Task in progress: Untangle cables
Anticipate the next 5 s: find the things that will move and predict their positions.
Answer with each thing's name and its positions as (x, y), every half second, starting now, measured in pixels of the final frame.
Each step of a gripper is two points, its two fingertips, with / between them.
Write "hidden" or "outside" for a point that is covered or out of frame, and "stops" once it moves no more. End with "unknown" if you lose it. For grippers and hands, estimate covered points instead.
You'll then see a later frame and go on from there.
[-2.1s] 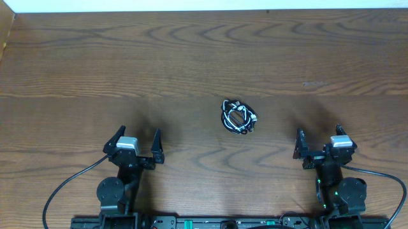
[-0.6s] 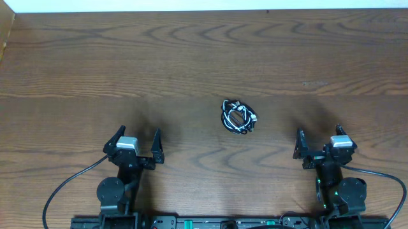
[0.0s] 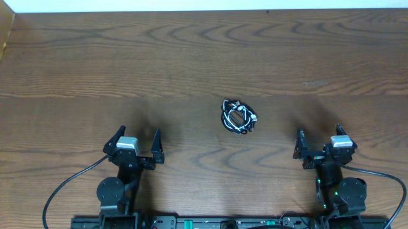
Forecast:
black cable: (238, 117) (238, 117) (238, 117) (238, 117) (238, 117) (238, 117) (238, 117) (238, 117) (238, 117) (239, 120) (240, 126)
white cable: (238, 116) (238, 116) (238, 116) (238, 116) (238, 116) (238, 116) (238, 116) (238, 116) (238, 116) (239, 120) (241, 127)
robot's left gripper: (126, 127)/(158, 131) (129, 127)/(161, 131) (140, 136)/(169, 139) (141, 137)/(169, 136) (142, 141)/(170, 134) (139, 148)/(168, 142) (149, 119)/(178, 116) (175, 105)/(204, 106) (200, 110)/(226, 107) (227, 125)/(228, 125) (235, 128)/(236, 128)
robot's right gripper: (299, 129)/(335, 126) (301, 128)/(336, 126) (299, 130)/(332, 130) (298, 131)/(331, 132) (292, 129)/(325, 131) (290, 125)/(323, 127) (289, 124)/(321, 127) (287, 123)/(319, 126) (287, 123)/(319, 126) (287, 123)/(319, 127) (271, 123)/(298, 125)

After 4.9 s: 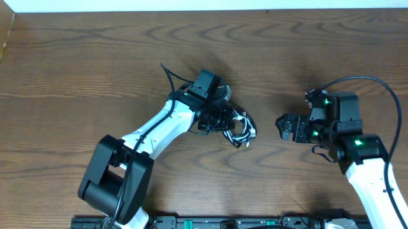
black cable: (239, 126) (243, 128) (248, 129) (233, 131) (217, 131) (219, 133) (228, 133) (231, 129) stops
white cable: (240, 127) (245, 128) (250, 128) (239, 130) (221, 129) (216, 132) (225, 133) (225, 130) stops
robot's left gripper: (233, 126)/(234, 126) (252, 136)/(253, 136) (251, 134)/(252, 134) (202, 127)/(203, 127) (159, 126)/(160, 126) (136, 123)/(160, 117) (184, 121)/(210, 120) (189, 122)/(217, 123) (204, 117)/(230, 121) (220, 132)/(245, 137) (233, 137)/(249, 141)
robot's right gripper: (276, 121)/(304, 124) (252, 136)/(274, 137) (262, 135)/(284, 141) (278, 137)/(300, 145) (280, 138)/(302, 147) (281, 139)/(304, 148) (279, 137)/(305, 147) stops

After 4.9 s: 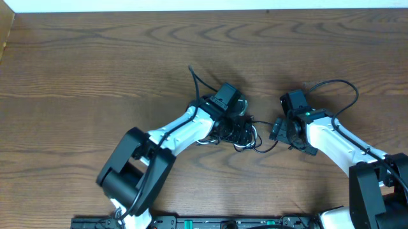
black cable: (233, 128) (232, 130) (228, 132) (225, 132) (222, 132) (218, 135) (214, 137) (210, 138) (209, 136) (208, 134) (211, 132)
white cable: (226, 130) (229, 133) (218, 133) (215, 131) (213, 130) (210, 133) (207, 137) (204, 139) (202, 137) stops
robot's left gripper: (231, 136)/(251, 141) (236, 141)/(237, 142) (231, 135)/(232, 136) (234, 128)/(234, 128) (234, 126)/(235, 126) (233, 128)/(234, 127) (218, 131)/(219, 131) (195, 139)/(216, 136) (202, 142)/(222, 141) (210, 145)/(227, 146) (229, 144)/(243, 145)
robot's right gripper: (278, 136)/(305, 147) (278, 136)/(305, 147) (249, 136)/(274, 136) (235, 140)/(251, 135) (237, 138)/(253, 139) (231, 144)/(252, 142) (223, 143)/(246, 144) (224, 149)/(243, 150) (238, 143)/(256, 146) (266, 146)/(289, 152) (272, 134)/(298, 143)

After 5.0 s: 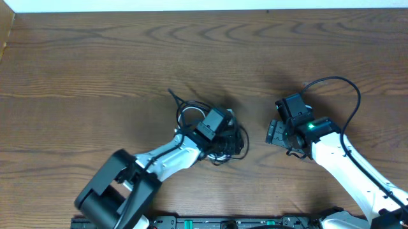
black cable: (211, 132) (222, 135) (217, 131) (214, 128) (212, 127) (212, 126) (205, 127) (235, 136) (250, 142) (245, 143) (245, 143)
white cable: (204, 134) (218, 137) (213, 134) (208, 133) (207, 132) (207, 133) (202, 137) (220, 140) (230, 144) (228, 149) (228, 149)
robot's left gripper: (229, 144)/(243, 145) (245, 140)/(245, 140) (219, 141)/(229, 140) (209, 130)/(220, 128) (190, 123)/(203, 119) (183, 128)/(196, 124) (168, 137)/(182, 134) (161, 141)/(175, 138) (159, 142)/(175, 138) (181, 127)/(198, 125) (212, 143)/(230, 145)
robot's right gripper: (272, 134)/(298, 143) (271, 136)/(299, 145) (251, 144)/(279, 143) (234, 147)/(261, 141) (234, 138)/(261, 136) (233, 142)/(259, 138) (240, 142)/(264, 139) (287, 146)/(315, 146) (294, 140)/(325, 143) (270, 141)/(299, 145) (271, 142)/(299, 145)

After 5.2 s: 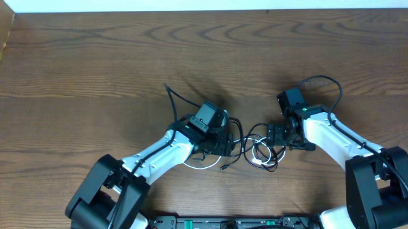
black cable: (245, 143) (245, 143) (230, 141) (213, 138) (207, 137) (207, 137) (207, 137) (208, 138) (212, 142) (233, 140) (226, 139)
white cable: (228, 149) (228, 149) (220, 151) (214, 153) (218, 152) (223, 152) (223, 152) (225, 153) (228, 156) (236, 144) (235, 139)
robot's left gripper: (216, 144)/(234, 147) (216, 137)/(234, 140) (205, 141)/(224, 144) (149, 137)/(168, 132) (126, 141)/(143, 131) (170, 123)/(189, 119) (210, 137)/(230, 142) (221, 135)/(232, 142) (222, 143)/(223, 144) (233, 131)/(233, 131) (204, 125)/(205, 125)
robot's right gripper: (271, 142)/(298, 145) (271, 142)/(298, 145) (271, 142)/(298, 145) (271, 144)/(299, 147) (272, 147)/(301, 150) (271, 146)/(300, 149) (271, 146)/(300, 149) (271, 146)/(300, 149) (273, 148)/(300, 151) (289, 150)/(289, 150) (290, 148)/(290, 148)

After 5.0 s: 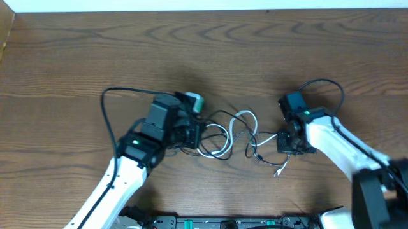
black cable: (226, 139) (220, 133) (214, 127) (207, 121) (206, 120) (204, 119) (201, 117) (201, 116) (201, 116) (203, 116) (207, 117)
white cable: (235, 139) (221, 131) (208, 123) (194, 114) (192, 115) (189, 116) (185, 117) (185, 117) (185, 116) (186, 115) (189, 115)
robot's left gripper: (204, 125)/(205, 125) (153, 109)/(154, 109) (159, 110)/(164, 109) (194, 119)/(212, 122) (219, 121)/(237, 128) (225, 111)/(243, 120) (232, 107)/(237, 110) (229, 100)/(244, 107) (233, 100)/(246, 107) (245, 106)/(246, 107) (221, 130)/(222, 130)
robot's right gripper: (290, 148)/(290, 148) (327, 124)/(327, 124) (296, 116)/(296, 116) (269, 121)/(269, 121) (256, 118)/(256, 118) (253, 124)/(253, 124) (254, 124)/(254, 124) (254, 124)/(254, 124) (253, 125)/(253, 125) (253, 125)/(253, 125) (262, 109)/(262, 109)

